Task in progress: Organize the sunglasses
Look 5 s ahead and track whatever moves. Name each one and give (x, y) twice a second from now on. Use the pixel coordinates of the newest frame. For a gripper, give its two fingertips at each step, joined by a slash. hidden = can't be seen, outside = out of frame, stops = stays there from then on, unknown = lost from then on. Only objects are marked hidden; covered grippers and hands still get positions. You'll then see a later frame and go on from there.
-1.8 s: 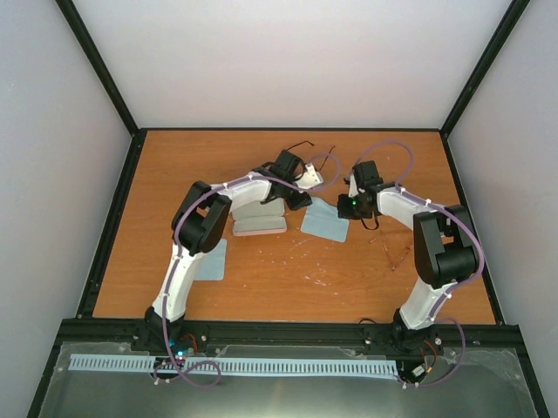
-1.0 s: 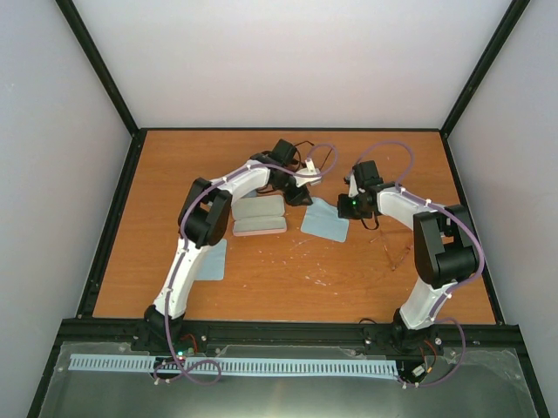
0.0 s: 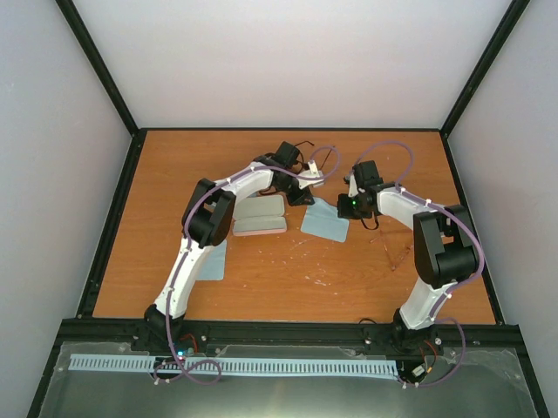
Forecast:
robot's left gripper: (312, 199)/(313, 204) (313, 203)/(313, 203) (312, 203)/(312, 203) (313, 211)/(313, 211) (310, 219)/(310, 219) (308, 219)/(309, 222) (302, 222)/(305, 229) (302, 217)/(305, 228) (308, 192)/(313, 201) (307, 198)/(311, 208) (310, 200)/(315, 213)
robot's right gripper: (341, 212)/(341, 212) (341, 212)/(341, 212) (338, 213)/(338, 213) (340, 218)/(340, 218) (341, 228)/(341, 228) (340, 231)/(340, 231) (338, 232)/(339, 232) (336, 232)/(345, 233) (341, 222)/(353, 224) (344, 226)/(353, 227) (348, 227)/(348, 227)

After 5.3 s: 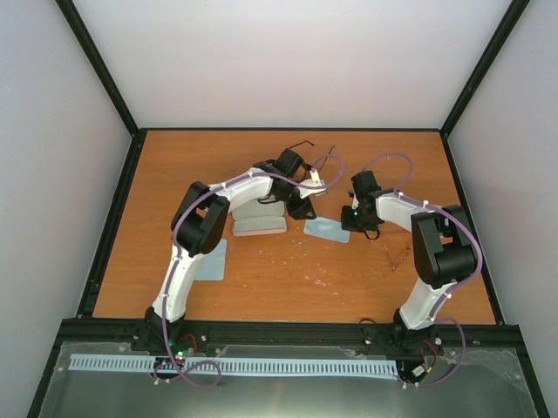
light blue cleaning cloth: (327, 229) (327, 229) (325, 229) (323, 228) (318, 228) (305, 222) (291, 216) (278, 217) (269, 214) stops
robot's left gripper: (310, 206)/(315, 218) (309, 211)/(311, 218) (310, 218)/(310, 219) (307, 222)/(307, 222) (304, 218)/(304, 218) (291, 218)/(291, 218) (276, 214)/(276, 214) (264, 216)/(264, 216) (252, 211)/(252, 211) (249, 215)/(249, 215) (244, 214)/(244, 214)
robot's right gripper: (348, 227)/(348, 227) (348, 227)/(348, 227) (347, 227)/(348, 227) (346, 227)/(346, 227) (340, 222)/(340, 222) (327, 216)/(327, 216) (309, 206)/(309, 206) (294, 206)/(294, 206) (287, 202)/(287, 201) (282, 201)/(282, 201) (280, 200)/(280, 200)

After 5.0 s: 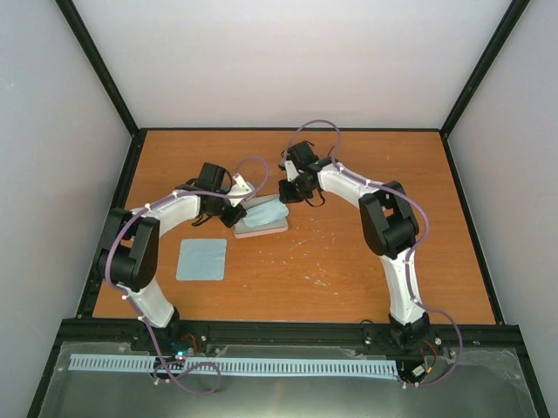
robot's left gripper: (244, 214)/(244, 214) (241, 209)/(241, 209) (240, 209)/(240, 209) (238, 211)/(238, 211) (236, 212)/(236, 212) (233, 210)/(235, 212) (232, 209)/(236, 213) (230, 207)/(237, 212) (230, 186)/(241, 196) (235, 171)/(246, 181) (235, 171)/(246, 180)
robot's right gripper: (281, 200)/(281, 200) (277, 197)/(277, 197) (275, 196)/(275, 196) (272, 198)/(272, 198) (272, 198)/(272, 198) (271, 198)/(272, 198) (269, 198)/(275, 198) (271, 191)/(282, 190) (320, 182)/(337, 183) (377, 222)/(397, 226) (405, 248)/(418, 253)

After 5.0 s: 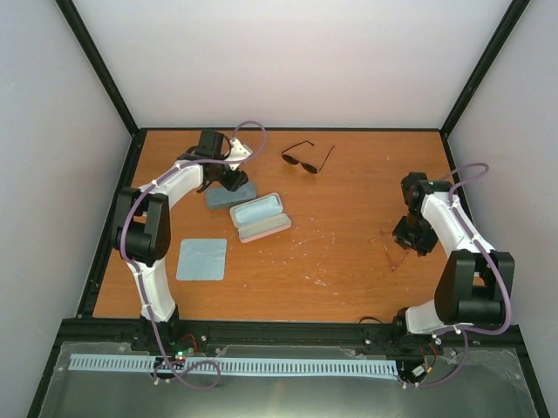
translucent pink sunglasses: (398, 247) (398, 247) (398, 247) (397, 247) (391, 228) (355, 198) (308, 178) (301, 173) (303, 184) (292, 172) (283, 165)
robot's left gripper: (235, 171)/(246, 180) (235, 172)/(246, 182) (234, 171)/(245, 180) (236, 167)/(247, 176) (248, 163)/(257, 172) (288, 155)/(295, 163) (301, 156)/(306, 165) (300, 154)/(306, 164) (242, 160)/(245, 163) (256, 203)/(257, 205) (259, 244)/(260, 246)
robot's right gripper: (407, 249)/(419, 255) (404, 252)/(414, 258) (402, 252)/(412, 258) (406, 254)/(410, 256) (403, 242)/(404, 242) (353, 201)/(353, 201) (313, 180)/(313, 180) (301, 176)/(301, 176) (303, 189)/(303, 189) (294, 175)/(294, 175) (281, 171)/(281, 171)

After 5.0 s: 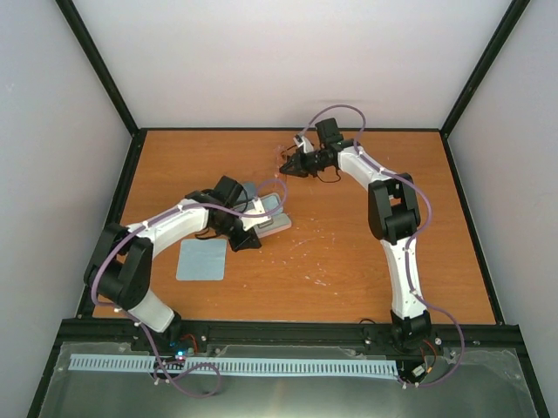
light blue cleaning cloth: (257, 210) (257, 210) (262, 202) (270, 197) (278, 201) (280, 202) (280, 202) (286, 201) (292, 200) (296, 199) (296, 199)
pink glasses case: (261, 218) (261, 217) (261, 209) (264, 203) (270, 201) (271, 201) (271, 201) (279, 200) (284, 199) (289, 199) (289, 199)
translucent pink sunglasses: (282, 165) (283, 167) (283, 180) (279, 194) (278, 197) (278, 200) (277, 201) (286, 200) (290, 199) (294, 197) (295, 198)
robot's left gripper: (259, 244)/(260, 246) (254, 254)/(255, 256) (246, 237)/(247, 239) (237, 216)/(240, 219) (239, 196)/(244, 202) (241, 188)/(246, 195) stops
robot's right gripper: (281, 171)/(281, 171) (281, 165)/(281, 165) (282, 185)/(283, 185) (276, 197)/(276, 197) (275, 197)/(275, 197) (276, 202)/(276, 202) (274, 204)/(281, 206) (281, 202)/(290, 204) (286, 200)/(296, 202) (292, 199)/(300, 200) (295, 194)/(303, 195)

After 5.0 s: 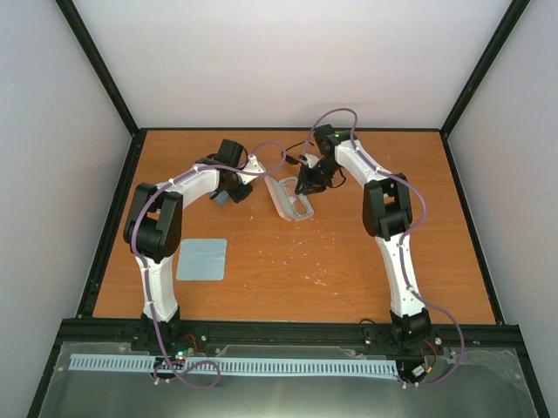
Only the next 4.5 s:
pink glasses case: (289, 199) (289, 199) (289, 198) (287, 198) (284, 198) (282, 199) (282, 199) (296, 210) (304, 216) (305, 217)
robot's left gripper: (243, 187)/(248, 193) (250, 191)/(254, 197) (270, 189)/(274, 194) (270, 187)/(274, 193) (290, 191)/(294, 196) (268, 168)/(273, 173) (269, 188)/(272, 191) (288, 196)/(291, 199) (278, 187)/(288, 198) (209, 148)/(223, 155)
robot's right gripper: (296, 193)/(303, 194) (318, 191)/(318, 191) (304, 196)/(305, 196) (301, 199)/(301, 199) (295, 204)/(295, 204) (317, 206)/(320, 207) (332, 200)/(332, 201) (332, 203)/(333, 203) (304, 196)/(308, 196) (272, 217)/(273, 217)

